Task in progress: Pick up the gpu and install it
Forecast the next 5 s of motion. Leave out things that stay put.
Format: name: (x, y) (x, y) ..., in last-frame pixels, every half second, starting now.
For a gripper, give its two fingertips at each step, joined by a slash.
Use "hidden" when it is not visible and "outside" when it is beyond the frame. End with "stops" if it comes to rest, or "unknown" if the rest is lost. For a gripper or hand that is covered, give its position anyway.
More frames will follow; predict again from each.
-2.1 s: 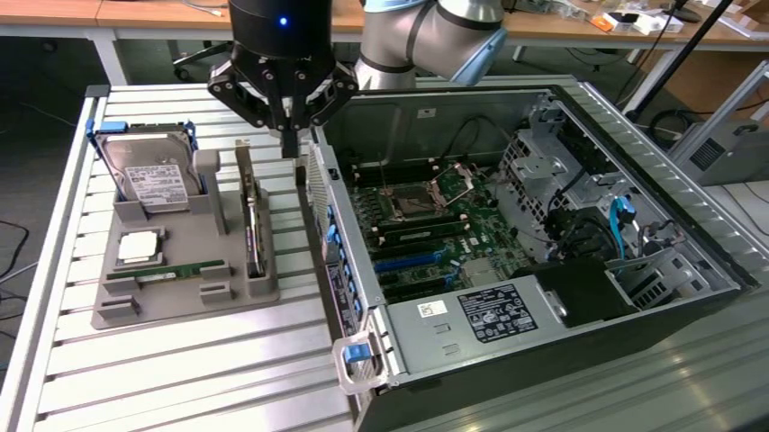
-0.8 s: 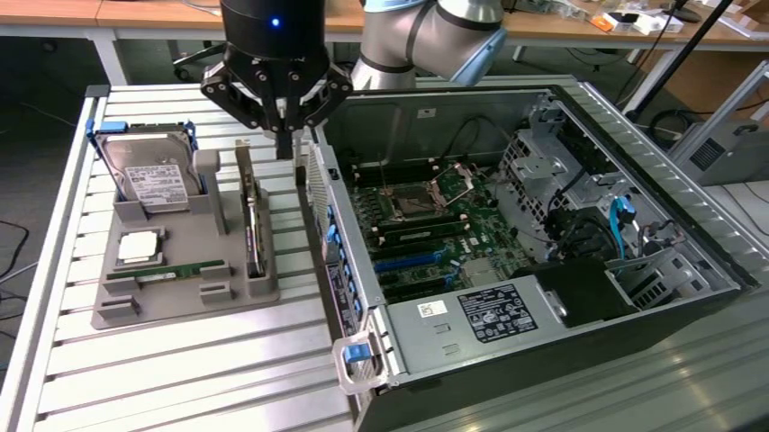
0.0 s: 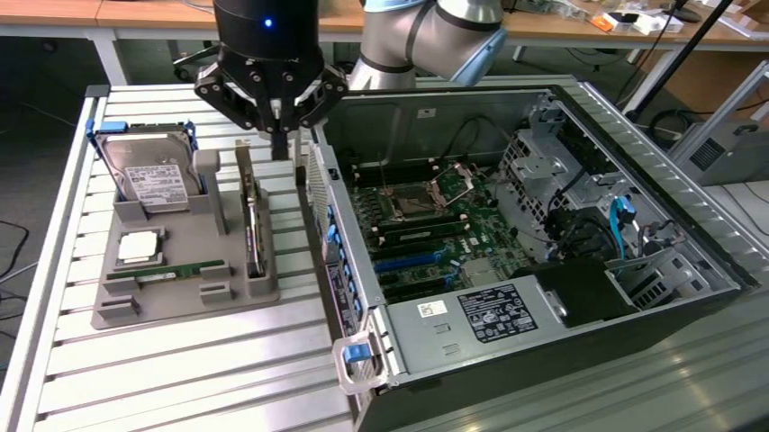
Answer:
black robot gripper: (275, 160)/(285, 158) (274, 160)/(283, 159) (272, 160)/(281, 159) (269, 160)/(278, 160) (265, 161)/(274, 161) (261, 161)/(270, 161) (258, 161)/(267, 161) (254, 162)/(264, 162) (252, 162)/(262, 162) (250, 163)/(259, 163) (247, 163)/(255, 163)

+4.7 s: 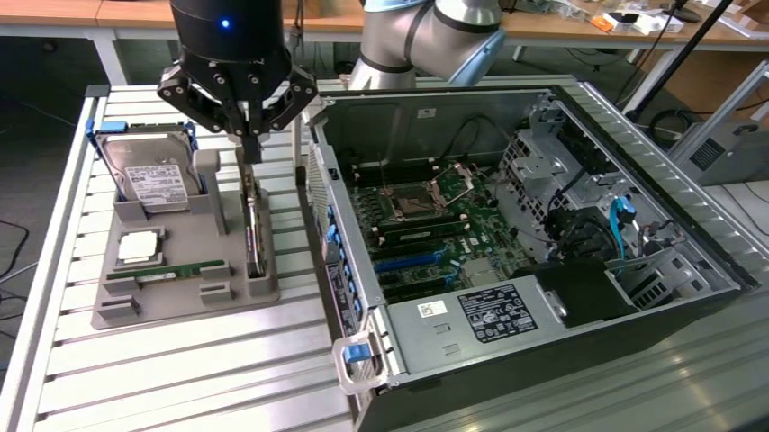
black robot gripper: (249, 163)/(257, 163) (245, 163)/(254, 163) (239, 164)/(248, 164) (234, 165)/(243, 164) (231, 166)/(240, 164) (229, 166)/(242, 164) (228, 166)/(243, 164) (221, 166)/(251, 164) stops

